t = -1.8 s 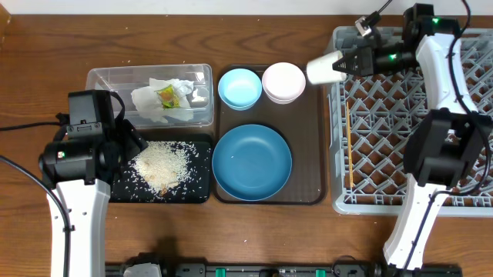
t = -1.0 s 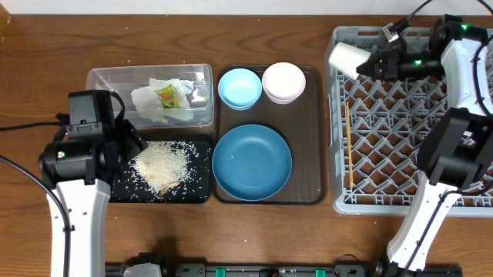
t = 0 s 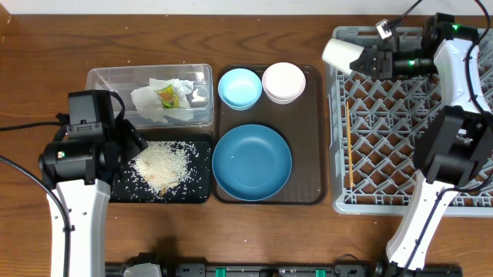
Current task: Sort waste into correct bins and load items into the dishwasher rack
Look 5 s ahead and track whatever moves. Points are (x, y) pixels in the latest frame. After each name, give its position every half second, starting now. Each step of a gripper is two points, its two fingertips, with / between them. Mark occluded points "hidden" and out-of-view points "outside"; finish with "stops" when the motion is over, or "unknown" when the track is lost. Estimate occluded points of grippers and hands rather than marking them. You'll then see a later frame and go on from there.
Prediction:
white cup: (342, 56) (340, 55) (347, 52) (352, 62) (357, 72) (357, 72) (357, 72) (357, 72) (357, 72) (357, 72) hidden
pink bowl: (283, 83) (283, 83) (283, 83) (283, 83) (283, 83) (283, 83) (283, 83) (283, 84) (285, 88) (300, 84) (329, 77)
robot's right gripper: (352, 66)/(352, 66) (351, 65)/(351, 65) (352, 72)/(352, 72) (366, 80)/(367, 80) (373, 83)/(375, 84) (317, 74)/(326, 73) (258, 101)/(273, 93) (268, 106)/(279, 99) (272, 101)/(272, 101) (271, 97)/(271, 97) (319, 82)/(319, 82)

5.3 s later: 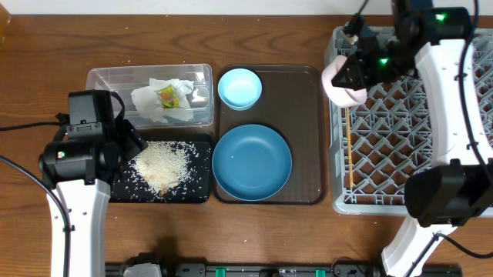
pink bowl: (344, 82) (348, 93) (351, 93) (354, 92) (357, 92) (357, 92) (359, 96) (367, 103) (364, 111) stops
robot's right gripper: (334, 83)/(334, 83) (352, 90)/(352, 90) (383, 91)/(383, 91) (375, 86)/(375, 86) (366, 92)/(366, 92) (365, 93)/(365, 93) (370, 100)/(370, 100) (396, 104)/(395, 105) (413, 103)/(412, 110) (373, 83)/(387, 86) (259, 101)/(276, 91)

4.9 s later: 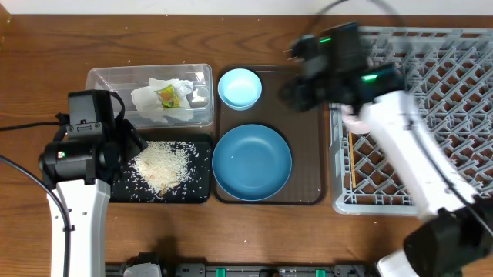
small light blue bowl: (240, 88) (240, 88) (240, 89) (244, 92) (279, 102) (335, 116) (367, 143) (357, 155) (355, 156) stops
robot's right gripper: (281, 93)/(297, 85) (227, 116)/(239, 104) (223, 112)/(234, 100) (229, 109)/(230, 108) (235, 107)/(235, 107) (310, 108)/(310, 108) (352, 144)/(352, 144) (342, 141)/(342, 141) (354, 143)/(354, 143) (365, 142)/(365, 142) (360, 147)/(360, 147)

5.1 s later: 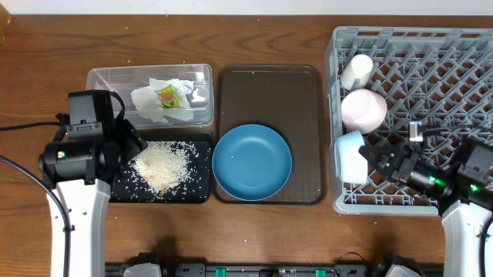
small light blue bowl: (351, 158) (360, 160) (363, 162) (366, 165) (370, 168) stops
large dark blue plate: (252, 162) (252, 162) (252, 162) (252, 162) (252, 162) (252, 162) (252, 162) (251, 163) (251, 163) (254, 162) (264, 158)
robot's right gripper: (361, 149)/(361, 149) (376, 152)/(376, 152) (379, 150)/(380, 152) (395, 136)/(401, 141) (391, 116)/(401, 124) (296, 130)/(315, 126) (223, 179)/(236, 167) (224, 188)/(236, 176) (243, 184)/(259, 168) (271, 162)/(289, 150) (257, 151)/(274, 142)

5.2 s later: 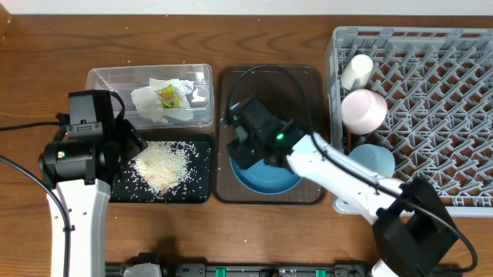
large dark blue plate: (268, 156) (270, 156) (270, 156) (268, 158) (266, 160) (265, 161) (266, 161) (270, 160) (276, 117) (345, 61) (403, 37)
robot's right gripper: (229, 156)/(244, 147) (231, 178)/(244, 168) (232, 180)/(243, 171) (235, 179)/(242, 173) (237, 186)/(242, 182) (238, 194)/(242, 190) (244, 197)/(248, 194) (247, 194)/(247, 194) (233, 130)/(233, 130) outside (408, 8)/(408, 8)

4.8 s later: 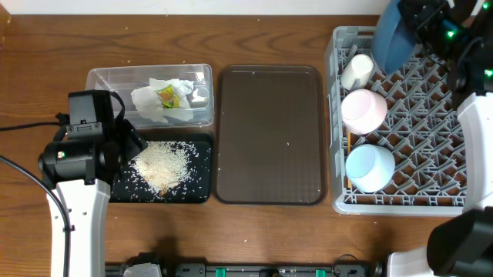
large dark blue plate: (395, 32) (415, 45) (422, 43) (421, 53) (435, 63) (445, 82) (441, 102) (440, 105) stops
robot's right gripper: (401, 2)/(401, 2) (420, 19)/(420, 19) (435, 24)/(435, 24) (429, 39)/(429, 39) (446, 57)/(444, 60) (489, 70)/(464, 93) outside outside/(491, 71) (416, 48)/(422, 62) (415, 50)/(425, 67) (416, 50)/(426, 67)

